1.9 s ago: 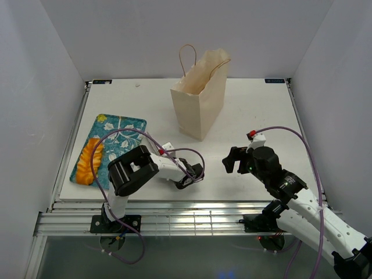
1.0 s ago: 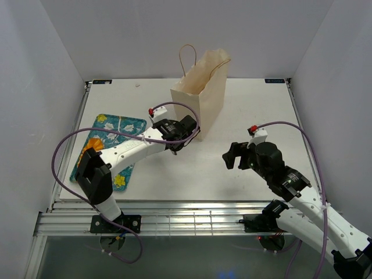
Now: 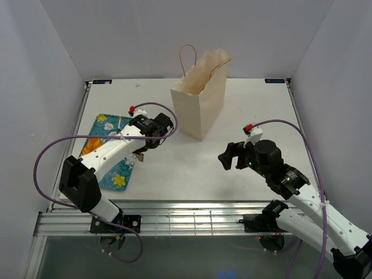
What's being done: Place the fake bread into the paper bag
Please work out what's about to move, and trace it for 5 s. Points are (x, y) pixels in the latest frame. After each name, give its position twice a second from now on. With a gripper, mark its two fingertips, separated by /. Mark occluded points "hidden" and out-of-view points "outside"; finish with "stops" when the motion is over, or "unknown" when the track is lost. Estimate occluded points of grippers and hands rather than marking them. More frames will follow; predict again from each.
long braided fake bread: (89, 161) (89, 161) (89, 161) (89, 161) (89, 161) (89, 161) (89, 161) (90, 161) (92, 161) (96, 158) (107, 152)
metal tongs: (141, 144) (139, 145) (134, 144) (130, 143) (125, 142) (120, 136) (117, 135) (113, 137) (113, 141) (115, 142) (122, 134)
robot's left gripper: (129, 149)/(132, 148) (126, 151)/(134, 151) (120, 152)/(129, 151) (115, 152)/(124, 151) (110, 154)/(120, 152) (108, 148)/(117, 146) (102, 147)/(113, 145) (100, 150)/(111, 148) (99, 155)/(109, 153) (101, 157)/(108, 156) (110, 147)/(117, 146)
robot's right gripper: (219, 156)/(236, 151) (218, 155)/(235, 150) (216, 155)/(233, 150) (211, 159)/(226, 153) (210, 160)/(225, 153) (210, 160)/(226, 153) (210, 160)/(226, 153) (210, 160)/(226, 152) (210, 161)/(225, 153) (210, 160)/(226, 153) (209, 158)/(225, 151)

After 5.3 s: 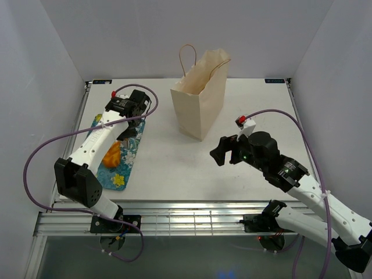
long braided fake bread: (113, 149) (135, 112) (151, 68) (163, 40) (181, 39) (195, 43) (200, 49) (209, 60) (210, 69) (208, 75) (207, 85)
metal tongs: (126, 130) (137, 104) (147, 80) (151, 63) (166, 59) (180, 59) (181, 60) (181, 68) (182, 75) (180, 81) (180, 82)
paper bag with handles: (201, 96) (201, 96) (201, 96) (201, 96) (201, 96) (201, 96) (203, 100) (207, 106) stops
orange fake pastry: hidden hidden hidden hidden hidden hidden (203, 100) (204, 107) stops
robot's left gripper: (116, 139)/(123, 138) (132, 110)/(140, 109) (142, 82)/(151, 82) (145, 70)/(154, 69) (157, 68)/(165, 69) (176, 70)/(184, 71) (172, 68)/(177, 67) (178, 75)/(182, 73) (177, 90)/(180, 87) (176, 89)/(179, 86) (174, 92)/(180, 88)
robot's right gripper: (211, 152)/(228, 146) (213, 138)/(232, 135) (214, 122)/(234, 122) (207, 99)/(226, 102) (200, 81)/(217, 86) (206, 88)/(212, 90) (217, 95)/(217, 95) (220, 98)/(220, 98) stops

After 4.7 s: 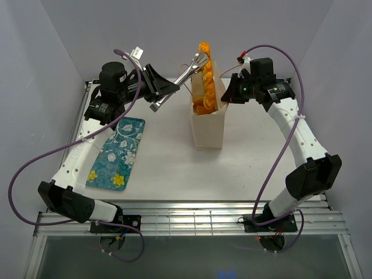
long braided fake bread: (208, 76) (206, 93) (203, 98) (206, 101) (210, 101) (216, 100) (221, 99) (225, 101) (229, 102) stops
metal tongs: (180, 81) (180, 83) (180, 81) (144, 76) (142, 102) (150, 140) (154, 157) (155, 157) (158, 158) (162, 158) (162, 158)
paper bag with handles: (208, 106) (208, 108) (209, 108) (212, 110) (215, 110) (221, 109) (225, 109) (229, 110) (233, 110) stops
orange fake pastry: (203, 108) (205, 109) (207, 110) (212, 113) (216, 112) (221, 111) (225, 111) (229, 113) (232, 115) stops
robot's left gripper: (175, 90)/(179, 87) (175, 91)/(179, 88) (175, 89)/(179, 87) (137, 79)/(141, 78) (140, 106)/(144, 105) (155, 153)/(159, 152) (151, 163)/(155, 162) (156, 167)/(160, 166) (153, 166)/(163, 164) (153, 157)/(170, 154) (154, 150)/(172, 145)
robot's right gripper: (222, 99)/(222, 99) (222, 99)/(222, 99) (222, 99)/(222, 99) (226, 100)/(226, 100) (222, 100)/(222, 100) (234, 99)/(234, 99) (234, 100)/(234, 100) (237, 100)/(241, 101) (234, 100)/(248, 105) (237, 102)/(253, 107) (245, 121)/(262, 124)

